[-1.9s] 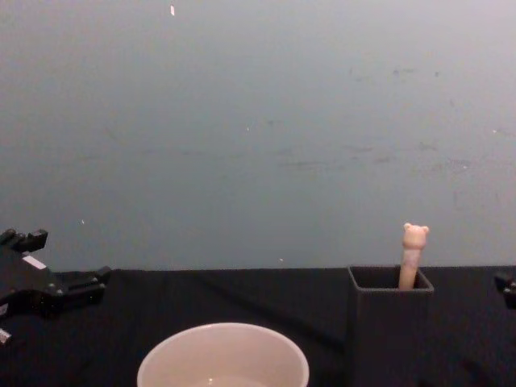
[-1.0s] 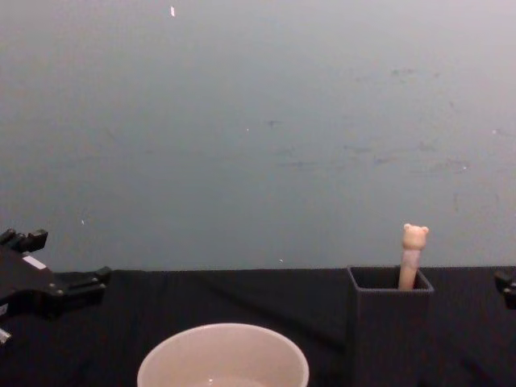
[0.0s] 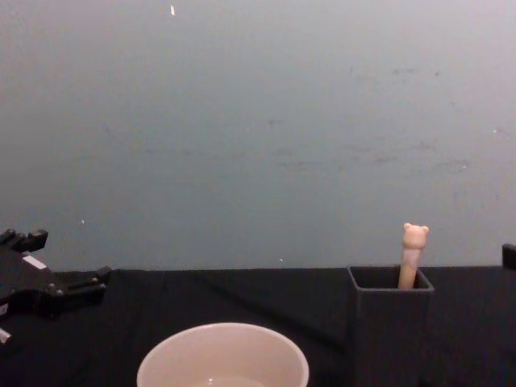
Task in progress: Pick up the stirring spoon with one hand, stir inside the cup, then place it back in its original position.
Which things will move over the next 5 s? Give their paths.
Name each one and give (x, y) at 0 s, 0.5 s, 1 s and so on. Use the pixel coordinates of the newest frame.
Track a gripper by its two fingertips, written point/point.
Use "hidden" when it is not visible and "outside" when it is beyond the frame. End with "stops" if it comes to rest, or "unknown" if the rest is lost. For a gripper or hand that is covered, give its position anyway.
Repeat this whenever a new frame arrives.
robot's right gripper: (510, 255)/outside (482, 273)/outside (424, 267)/(474, 244) (397, 259)/(448, 238) (389, 252)/(439, 233) (385, 250)/(434, 233) (384, 251)/(433, 234) (386, 250)/(431, 235) (397, 245)/(420, 238) (405, 244)/(416, 240) (405, 244)/(416, 240)

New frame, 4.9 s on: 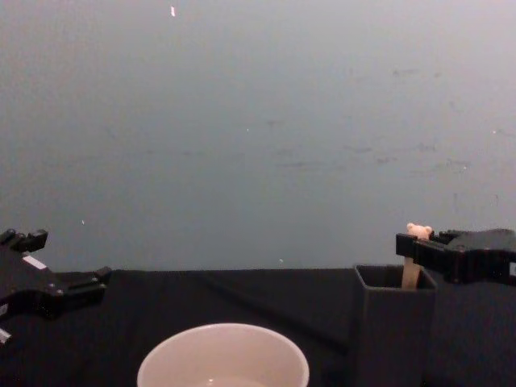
metal spoon with bear-shaped handle: (403, 310) (404, 270) (405, 230) (404, 182) (383, 150) (328, 185) (290, 229) (265, 264) (253, 297) (232, 329) (218, 338)
robot's right gripper: (405, 244)/(416, 240) (404, 224)/(415, 221) (411, 170)/(423, 169) (419, 107)/(430, 107) (411, 63)/(422, 66) (339, 100)/(352, 101) (290, 147)/(303, 147) (264, 176)/(278, 173) (248, 210)/(262, 206) (226, 250)/(240, 243) (197, 270)/(212, 263)

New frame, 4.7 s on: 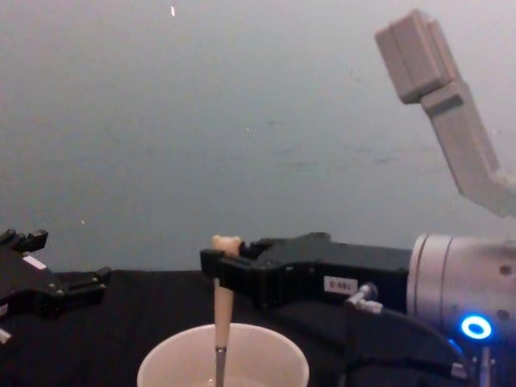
metal spoon with bear-shaped handle: (221, 340) (217, 336) (213, 332) (232, 323) (266, 313) (253, 340) (209, 339) (222, 321) (250, 317) (262, 324) (235, 335)
robot's right gripper: (214, 258)/(228, 251) (189, 270)/(204, 263) (181, 264)/(196, 257) (212, 242)/(226, 237) (251, 238)/(264, 232) (240, 258)/(253, 252) (193, 257)/(208, 250) (196, 242)/(210, 237) (238, 237)/(251, 231) (267, 251)/(279, 245) (226, 253)/(240, 246)

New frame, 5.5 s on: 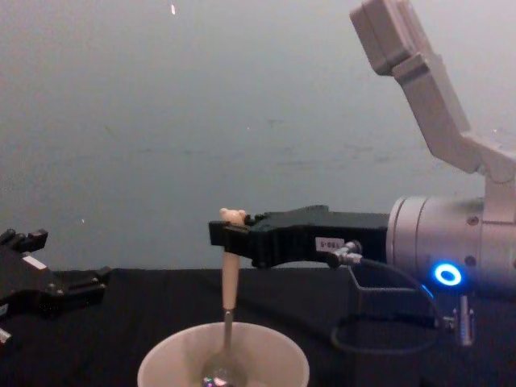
metal spoon with bear-shaped handle: (229, 307) (272, 301) (278, 333) (245, 354) (220, 335) (246, 316) (255, 295) (266, 238) (303, 191) (343, 169) (377, 169)
robot's right gripper: (219, 231)/(233, 226) (276, 231)/(288, 226) (287, 262)/(298, 256) (250, 276)/(262, 268) (216, 260)/(230, 253) (252, 246)/(264, 240) (259, 225)/(272, 220) (274, 160)/(287, 158) (317, 113)/(330, 113) (368, 93)/(380, 95) (406, 96)/(418, 99)

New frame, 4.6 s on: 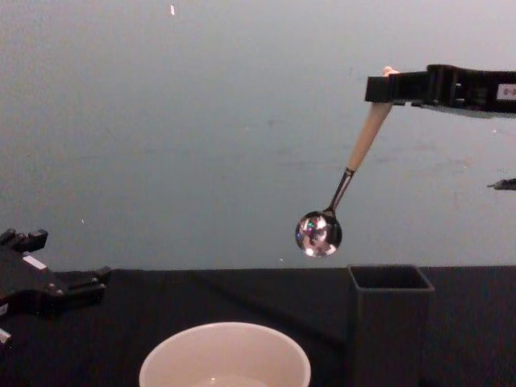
metal spoon with bear-shaped handle: (351, 165) (384, 169) (417, 173) (417, 212) (412, 257) (408, 286) (407, 303) (407, 302) (405, 307) stops
robot's right gripper: (374, 92)/(386, 94) (414, 97)/(425, 100) (444, 100)/(454, 102) (438, 141)/(449, 142) (427, 185)/(438, 185) (414, 235)/(426, 234) (416, 239)/(428, 238) (416, 238)/(428, 236) (407, 237)/(432, 235) (395, 239)/(444, 233) (412, 175)/(468, 179)

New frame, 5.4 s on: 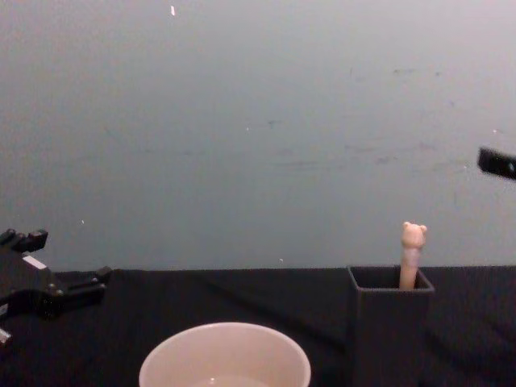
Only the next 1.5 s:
robot's right gripper: (486, 157)/outside (503, 264)/outside stops

